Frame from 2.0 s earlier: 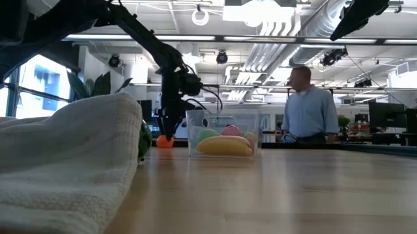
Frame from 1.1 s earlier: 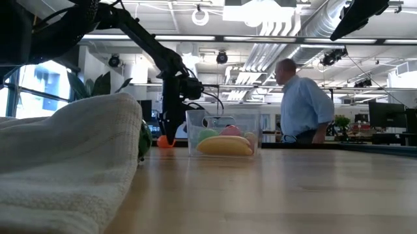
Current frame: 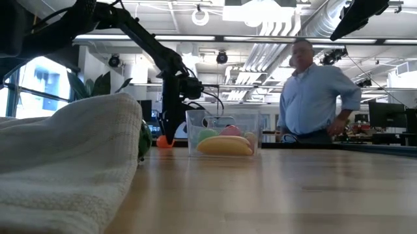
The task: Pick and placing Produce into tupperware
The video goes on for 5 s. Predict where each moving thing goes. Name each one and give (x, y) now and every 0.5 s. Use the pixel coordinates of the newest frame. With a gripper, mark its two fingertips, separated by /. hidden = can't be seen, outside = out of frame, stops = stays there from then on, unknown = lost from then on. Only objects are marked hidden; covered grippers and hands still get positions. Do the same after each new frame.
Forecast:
orange toy fruit: (165, 141) (162, 141) (182, 110) (211, 62) (231, 61) (237, 90) (238, 111) (235, 124) (233, 128) (234, 131) (234, 134)
robot's left gripper: (167, 141)/(169, 143) (164, 141)/(166, 142) (180, 124)/(180, 122) (219, 52)/(215, 48) (238, 61)/(230, 58) (245, 100)/(234, 98) (248, 111)/(235, 110) (244, 124)/(230, 124) stops

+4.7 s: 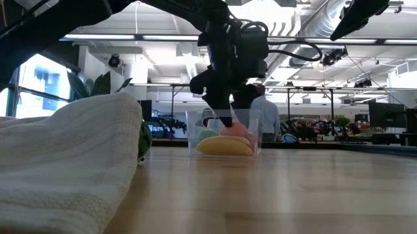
robot's left gripper: (247, 127)/(230, 127) (242, 120)/(227, 118) (230, 96)/(217, 93) (211, 98)/(200, 93) (204, 92)/(197, 88) (191, 66)/(187, 63) (142, 81)/(137, 78) (101, 107)/(96, 107) (94, 119)/(89, 120) (105, 119)/(101, 121) (89, 130)/(83, 133)

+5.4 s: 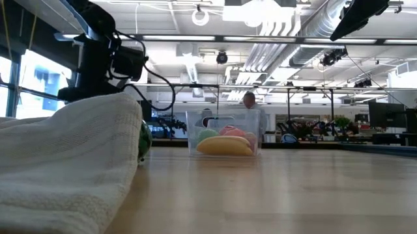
light green oval fruit: hidden hidden hidden hidden hidden hidden hidden hidden (205, 44) (217, 80) (218, 116)
robot's left gripper: (85, 134)/(79, 137) (87, 141)/(80, 143) (83, 147)/(75, 150) (85, 149)/(76, 150) (86, 148)/(76, 150) (85, 149)/(76, 150) (100, 143)/(94, 143) (161, 103)/(158, 98) (212, 38)/(210, 34) (225, 86)/(221, 84) (226, 118)/(221, 119)

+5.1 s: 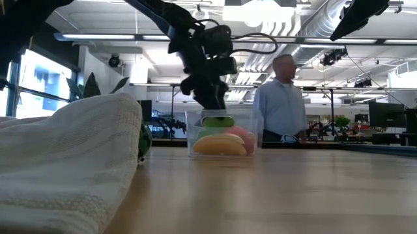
light green oval fruit: (218, 123) (221, 134) stops
robot's left gripper: (226, 118)/(223, 119) (228, 113)/(224, 115) (226, 116)/(224, 118) (211, 73)/(208, 71) (192, 43)/(191, 40) outside outside outside (137, 19)/(137, 14) (153, 56)/(155, 45) (141, 109)/(136, 100)

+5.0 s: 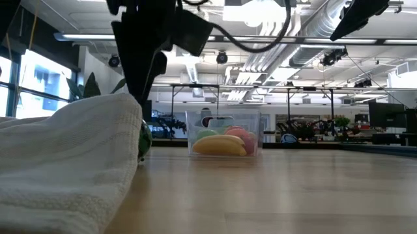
dark green toy watermelon: (128, 138) (128, 138) (128, 138) (128, 138) (128, 138) (127, 138) (127, 137) (127, 137) (127, 136) (128, 136) (137, 131)
robot's left gripper: (141, 109)/(136, 100) (145, 111)/(139, 104) (138, 110)/(132, 99) (138, 112)/(131, 96) (128, 128)/(118, 120) (129, 145)/(120, 142) (131, 154)/(125, 152) (130, 154)/(125, 152) (130, 153)/(127, 151) (130, 153)/(128, 152) (141, 145)/(140, 138)

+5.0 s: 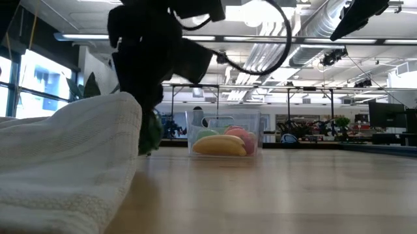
dark green toy watermelon: (137, 131) (188, 74) (232, 16) (236, 27) (222, 96) (217, 123) stops
robot's left gripper: (141, 145)/(140, 138) (193, 98)/(198, 74) (238, 19)/outside (237, 27)/(244, 13) (221, 81)/(221, 77) (209, 100)/(208, 99) (195, 101)/(193, 98) (184, 96)/(173, 96) (195, 95)/(186, 96) (218, 91)/(216, 90) (231, 85)/(234, 83)

